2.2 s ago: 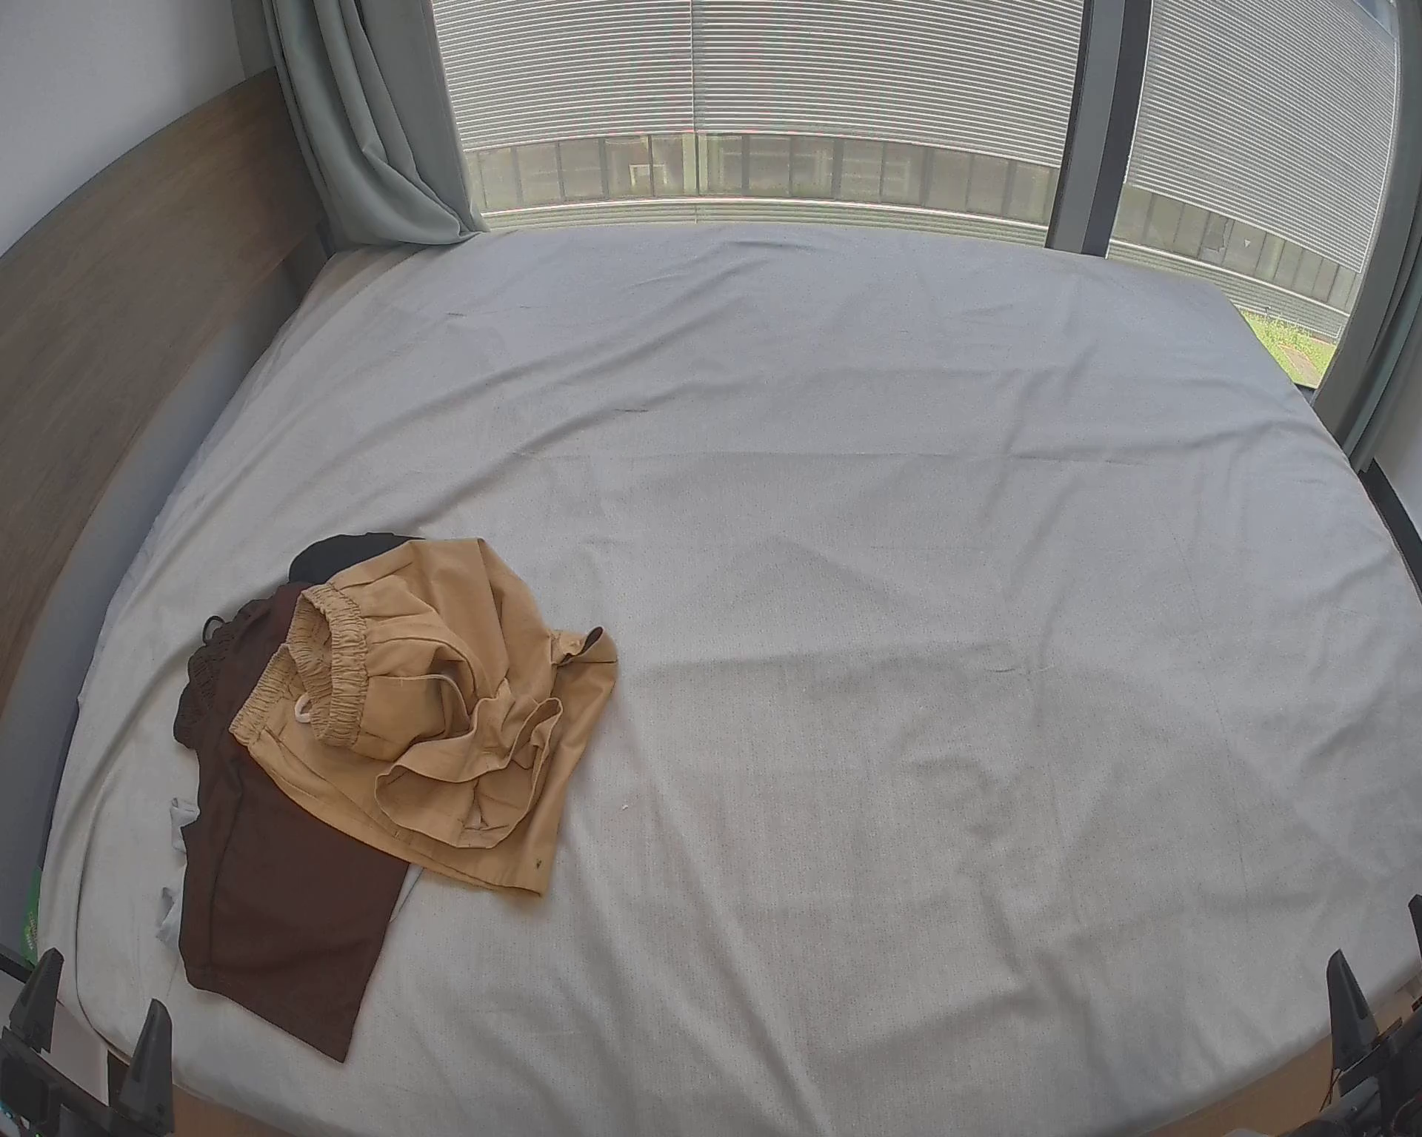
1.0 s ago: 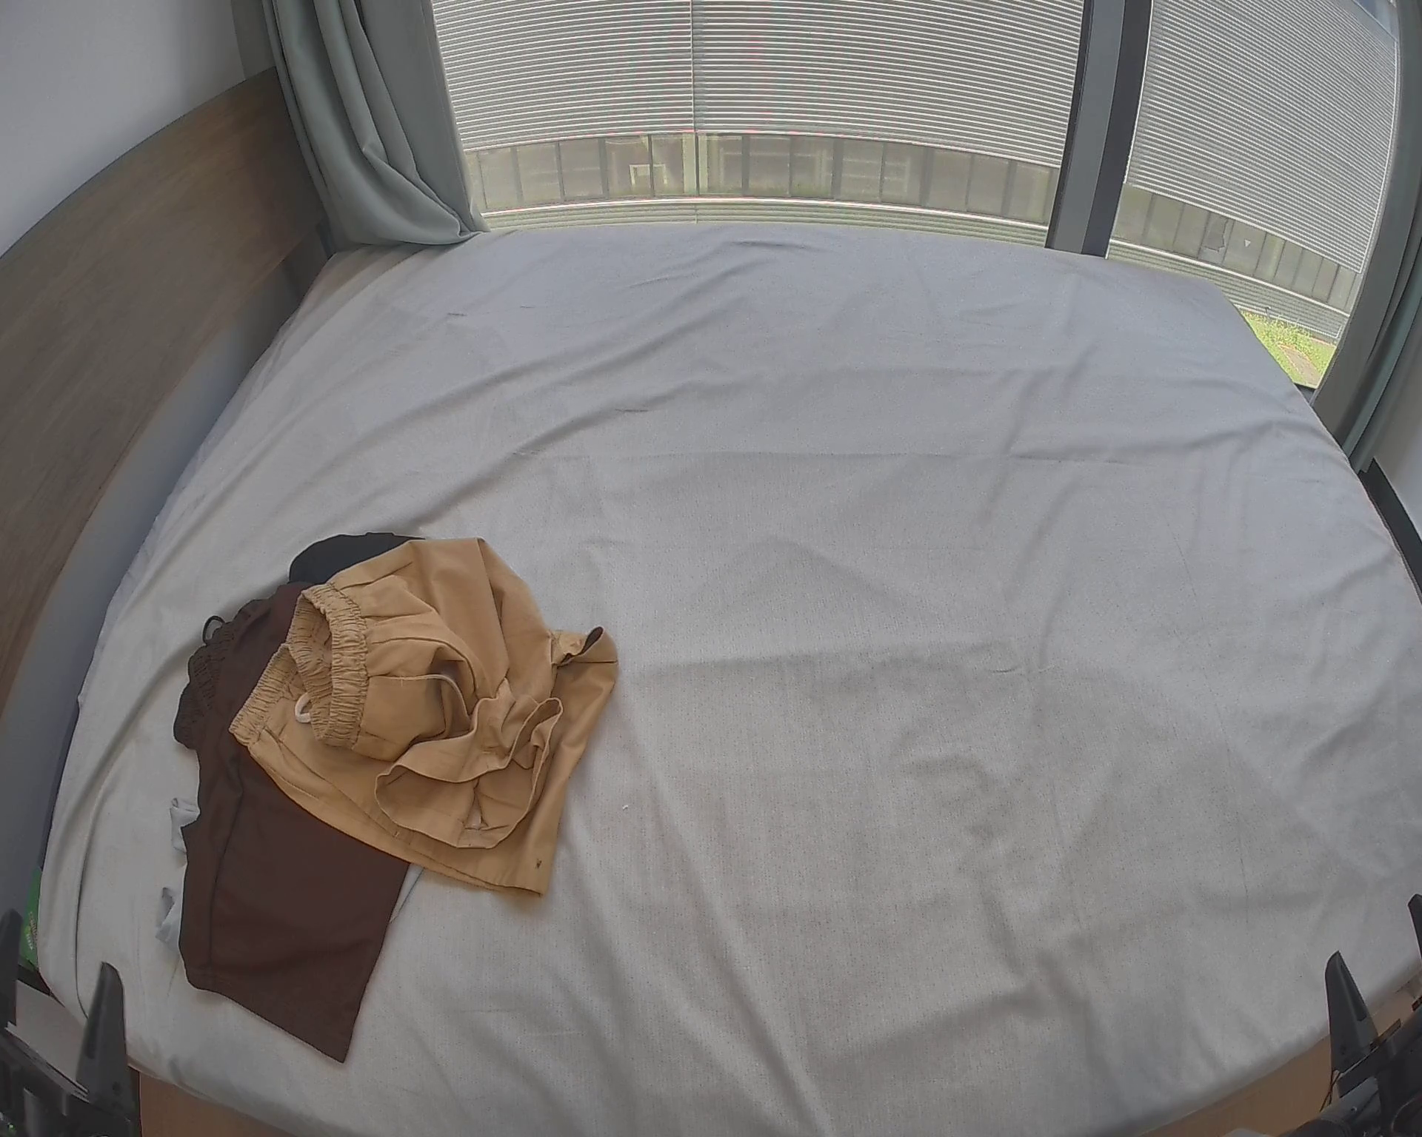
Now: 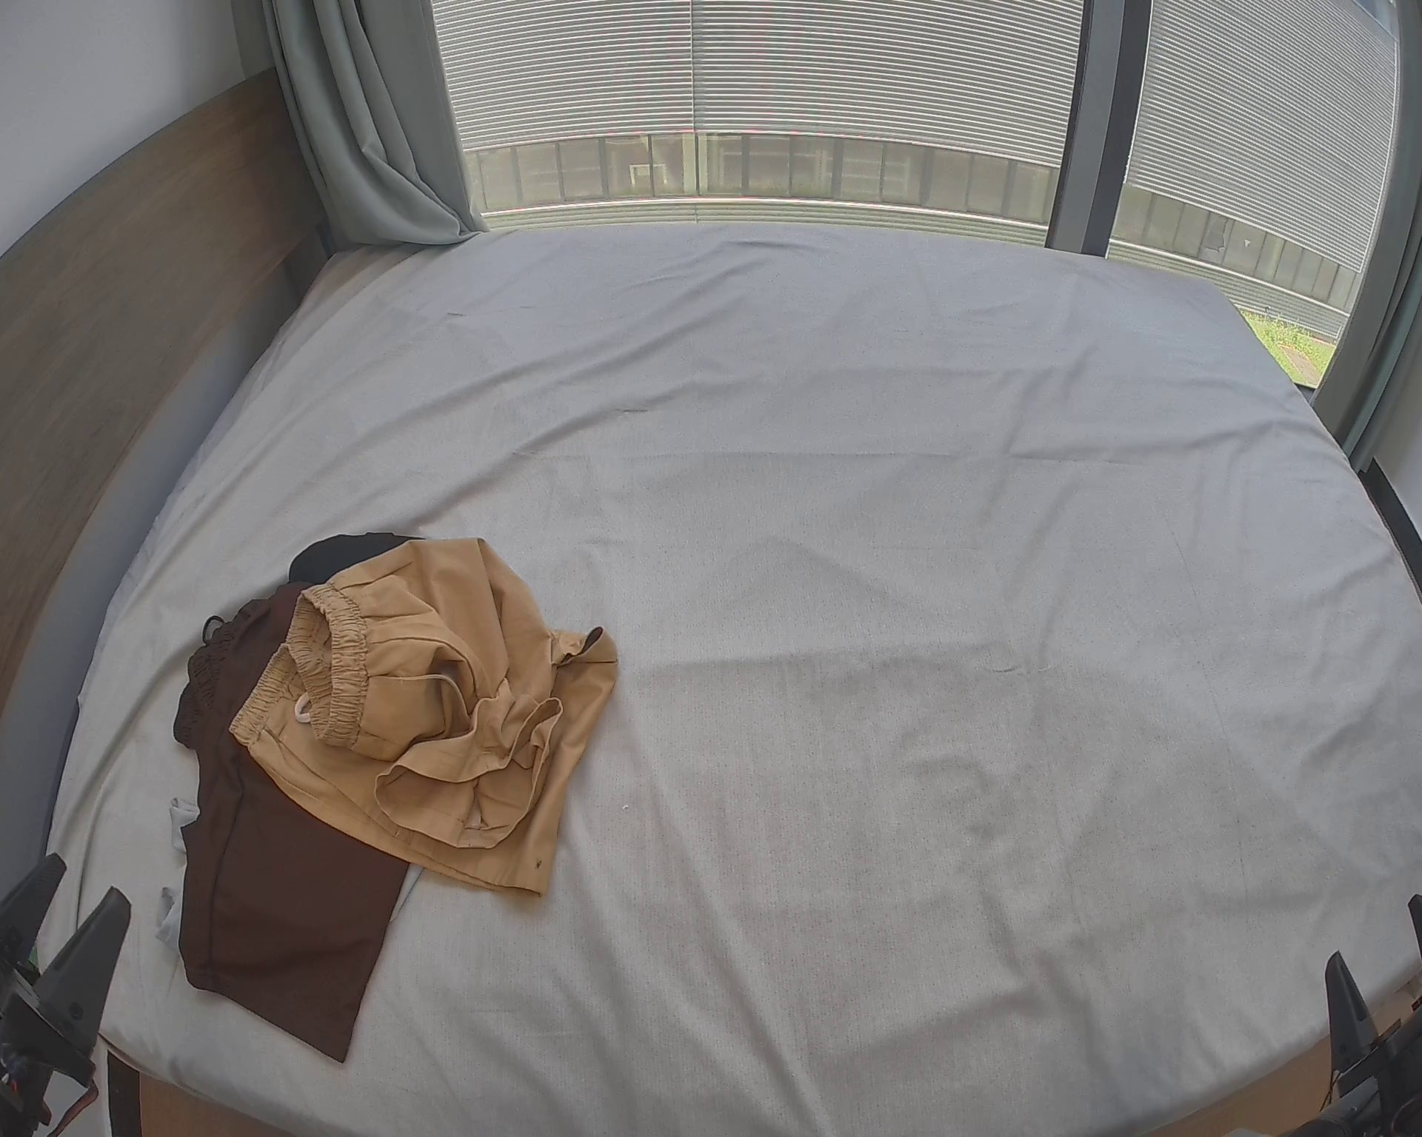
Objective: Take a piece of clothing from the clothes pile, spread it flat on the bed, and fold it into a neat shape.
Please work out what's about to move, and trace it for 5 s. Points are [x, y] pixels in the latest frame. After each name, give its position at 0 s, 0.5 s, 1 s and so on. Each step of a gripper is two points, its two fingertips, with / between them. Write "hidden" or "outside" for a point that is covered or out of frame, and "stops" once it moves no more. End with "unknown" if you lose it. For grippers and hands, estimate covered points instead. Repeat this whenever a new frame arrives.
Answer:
robot's left gripper: [62, 861]/[122, 897] [126, 830]/[187, 871] [176, 774]/[238, 797] [203, 729]/[255, 730] [235, 701]/[290, 691] [264, 672]/[323, 662] [289, 658]/[349, 648] [308, 659]/[368, 652] [331, 660]/[389, 657] [362, 665]/[420, 664] [385, 665]/[443, 665]

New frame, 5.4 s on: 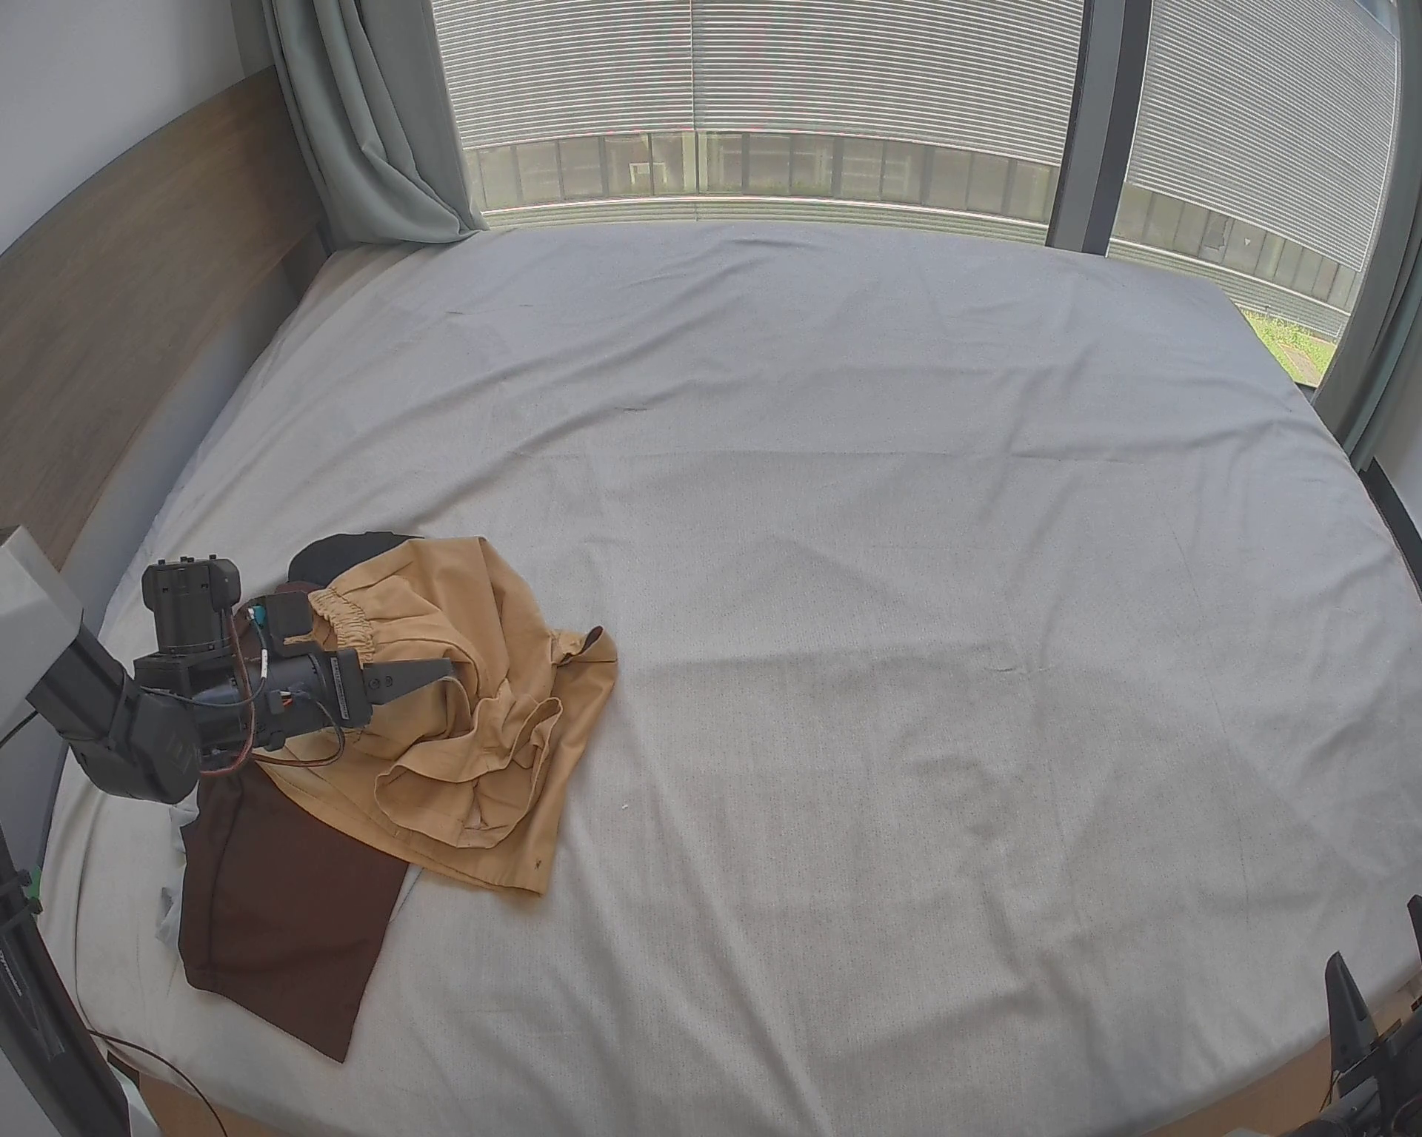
tan drawstring shorts: [440, 708] [442, 711] [442, 708] [445, 708] [450, 708] [458, 707] [467, 708] [480, 708] [504, 704] [549, 704] [679, 702]
robot's left gripper: [399, 669]/[447, 669] [421, 676]/[424, 675] [412, 631]/[415, 629] [427, 613]/[430, 610] [442, 629]/[444, 626] [467, 600]/[470, 596] [494, 575]/[497, 571] [522, 559]/[525, 555] [554, 516]/[557, 511] [609, 500]/[613, 494] [707, 405]/[711, 396]

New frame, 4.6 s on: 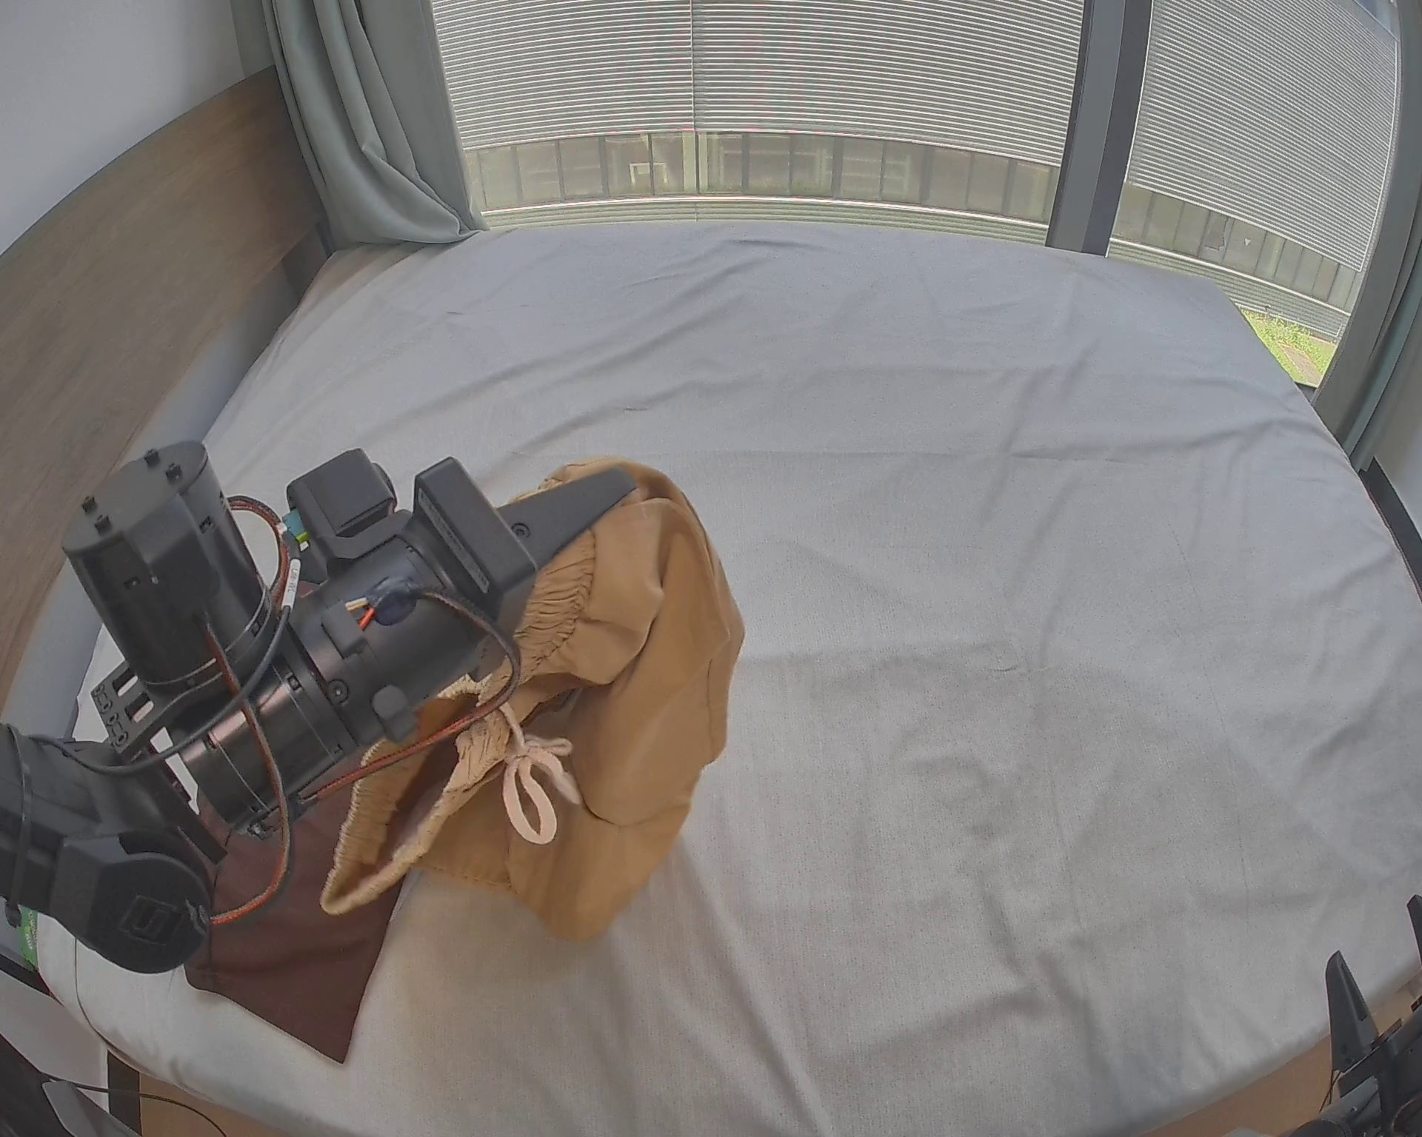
tan drawstring shorts: [558, 704] [709, 702] [758, 735] [873, 751] [962, 700] [901, 716] [788, 769] [754, 796] [735, 804] [727, 810] [723, 813]
robot's left gripper: [623, 490]/[627, 483] [731, 401]/[735, 392] [859, 466]/[864, 458] [1081, 492]/[1087, 484] [1114, 221]/[1117, 208] [836, 453]/[839, 446] [726, 594]/[729, 591] [655, 639]/[659, 636] [582, 651]/[587, 650] [515, 683]/[520, 684] [511, 705]/[516, 706]

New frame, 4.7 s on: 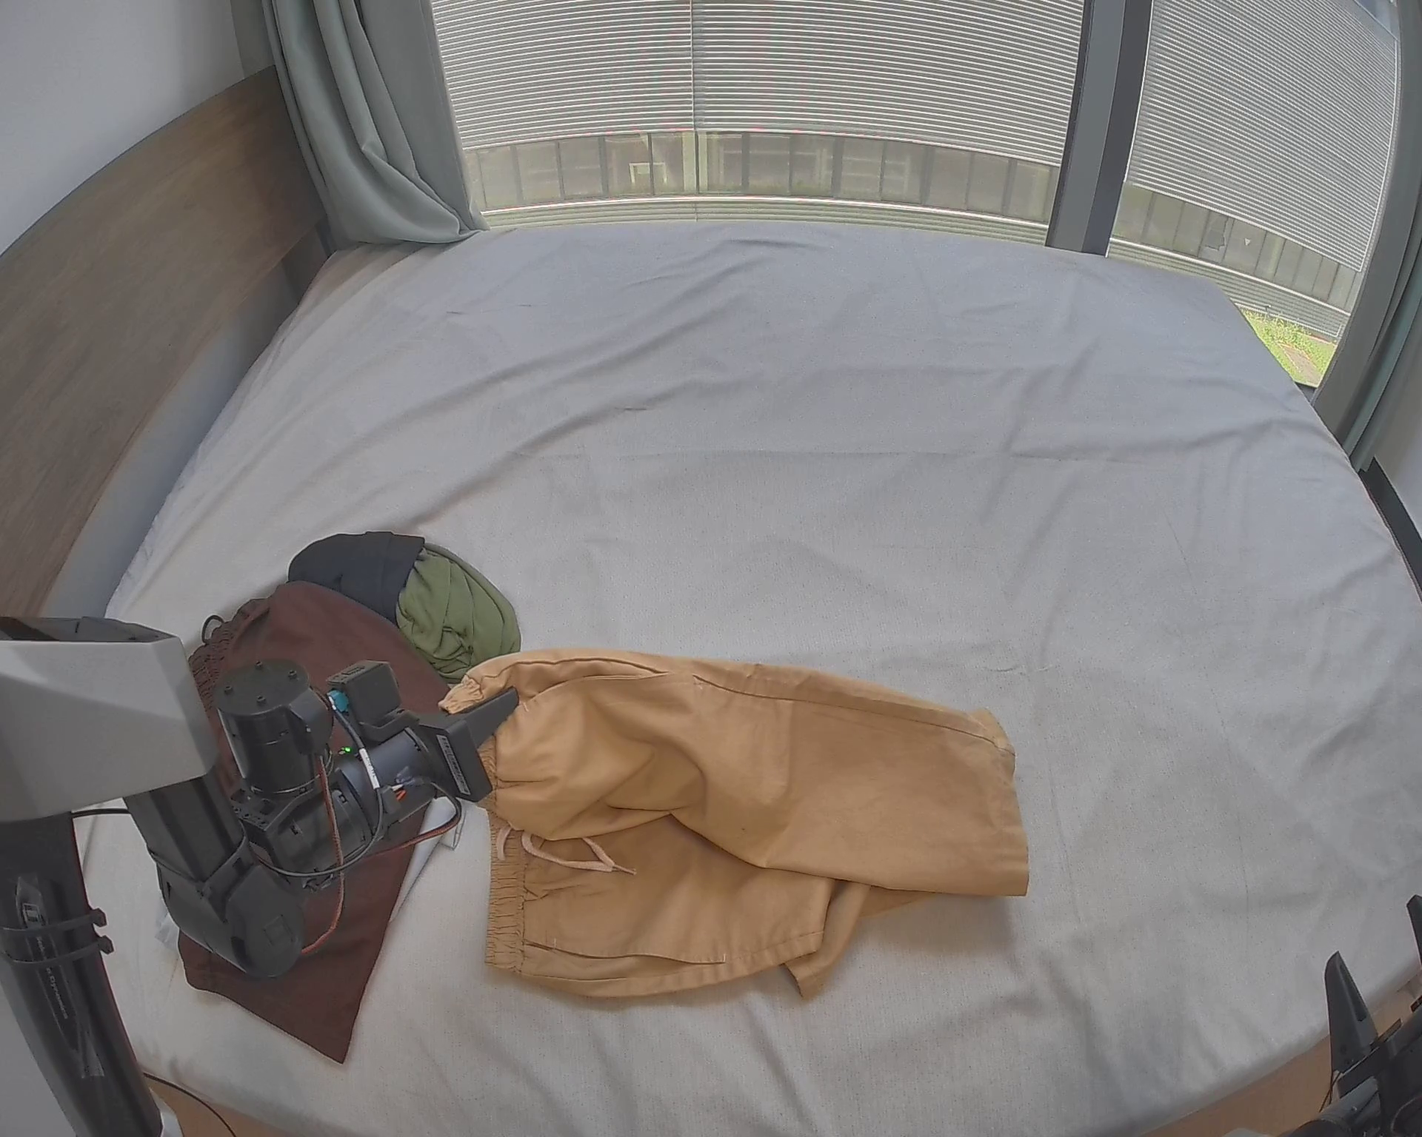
robot's right gripper: [1336, 955]/[1412, 899] [1336, 954]/[1413, 899] [1334, 956]/[1413, 897] outside [1398, 766]/outside [1331, 733]/[1396, 690] [1261, 726]/[1321, 687] [1196, 672]/[1248, 667] [1103, 644]/[1157, 661] [1040, 650]/[1099, 671] [1029, 678]/[1089, 703]

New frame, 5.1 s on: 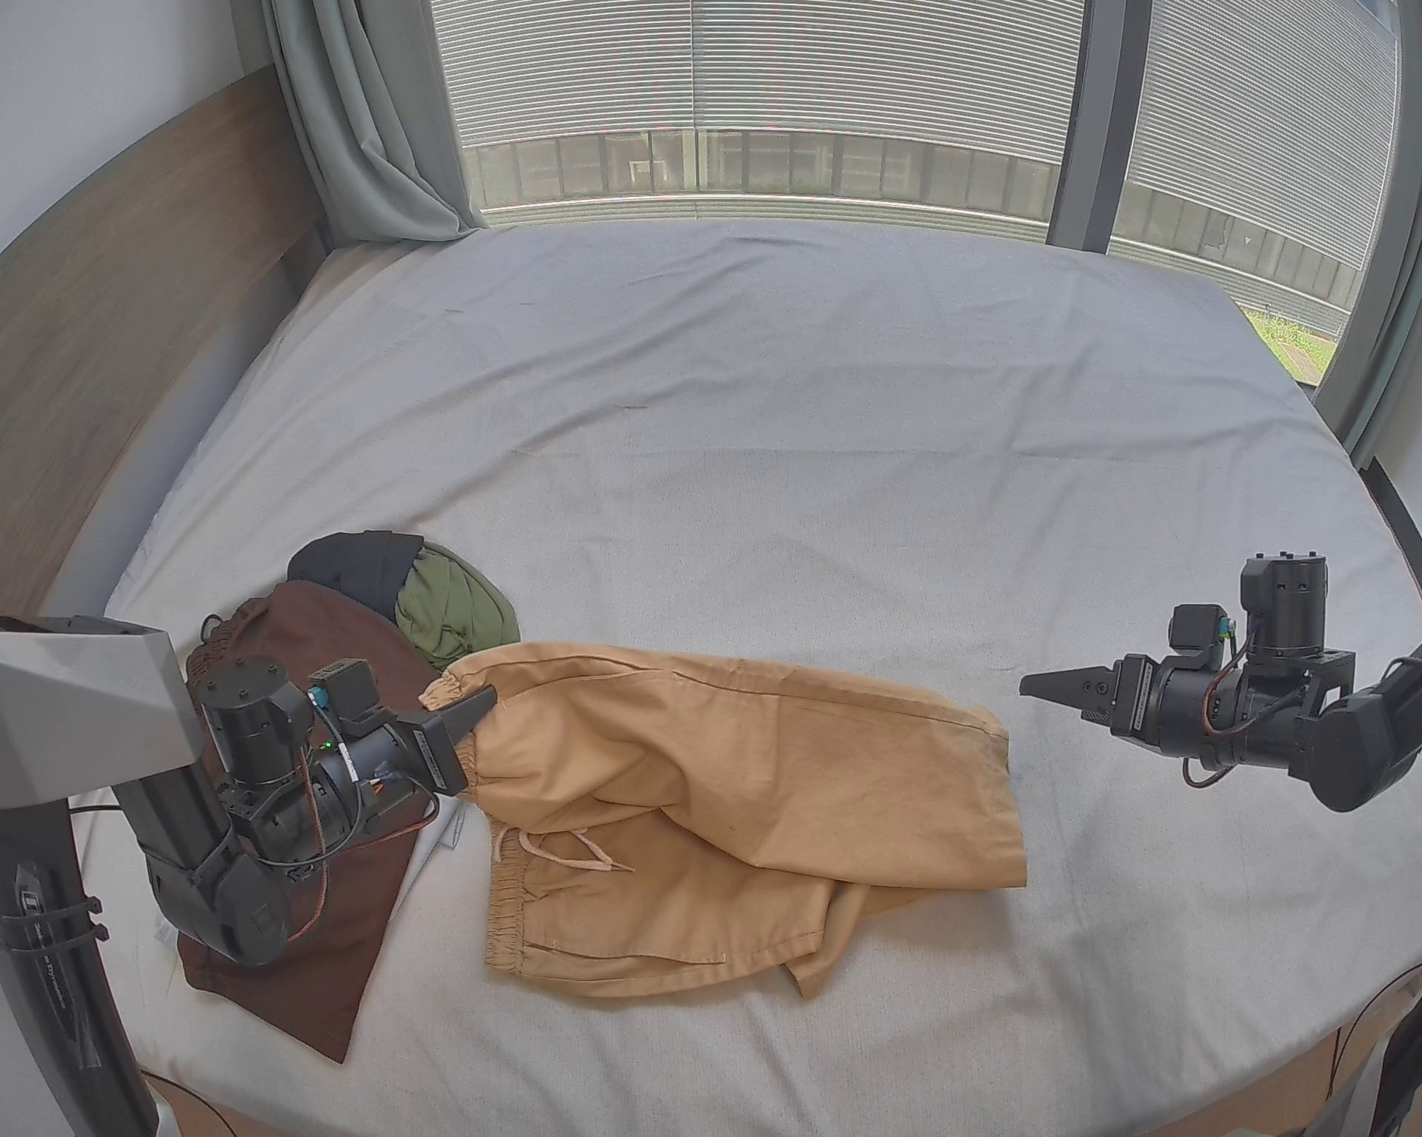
robot's right gripper: [1024, 681]/[1084, 706] [1000, 691]/[1057, 726] [969, 705]/[1025, 738] [932, 727]/[988, 757] [944, 706]/[997, 735] [944, 686]/[993, 714] [916, 676]/[955, 710] [927, 695]/[941, 707] [913, 808]/[916, 809] [907, 812]/[919, 814] [917, 719]/[965, 737]

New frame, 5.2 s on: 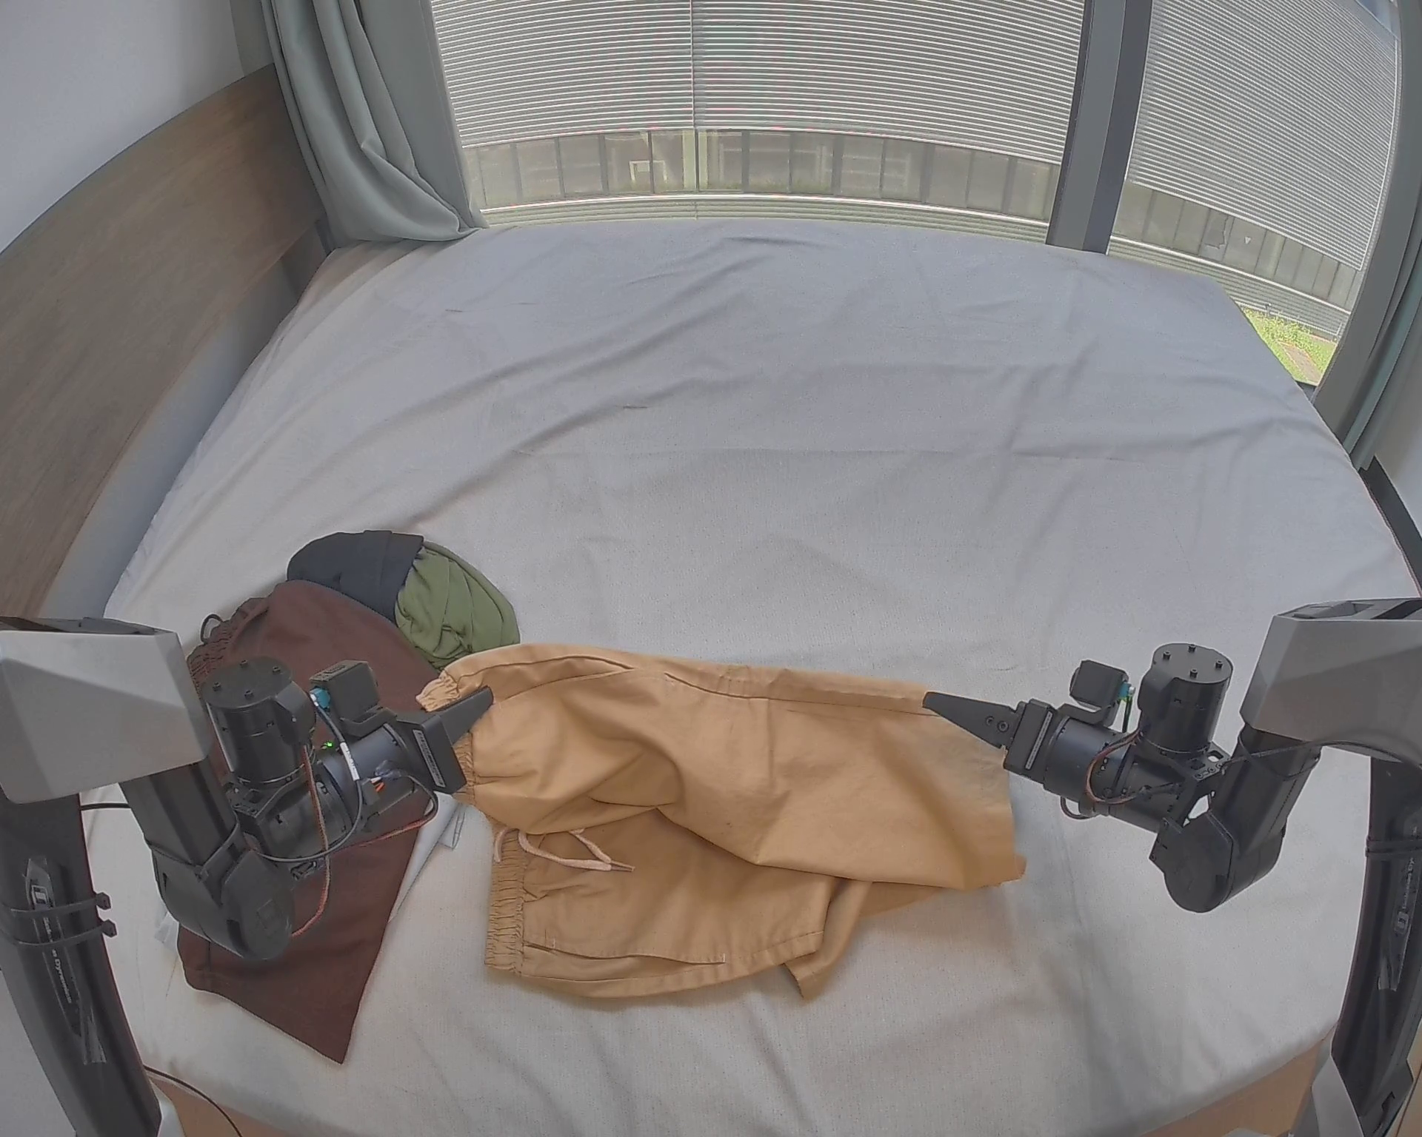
tan drawstring shorts: [718, 804] [720, 804] [722, 804] [722, 804] [722, 791] [724, 771] [726, 749] [726, 732] [723, 717] [721, 705] [724, 699]
robot's left gripper: [486, 697]/[491, 698] [488, 698]/[492, 698] [489, 700]/[494, 701] [490, 698]/[495, 698] [490, 653]/[495, 653] [483, 610]/[487, 611] [474, 583]/[479, 584] [456, 559]/[461, 561] [450, 549]/[455, 550] [433, 538]/[438, 540] [434, 543]/[438, 544]
robot's right gripper: [929, 695]/[973, 718] [925, 680]/[965, 704] [923, 671]/[953, 692] [938, 684]/[940, 686] [933, 682]/[936, 682] [954, 639]/[956, 640] [979, 591]/[981, 592] [995, 558]/[996, 558] [1006, 537]/[1007, 538] [1017, 519]/[1019, 520] [1033, 502]/[1034, 503]

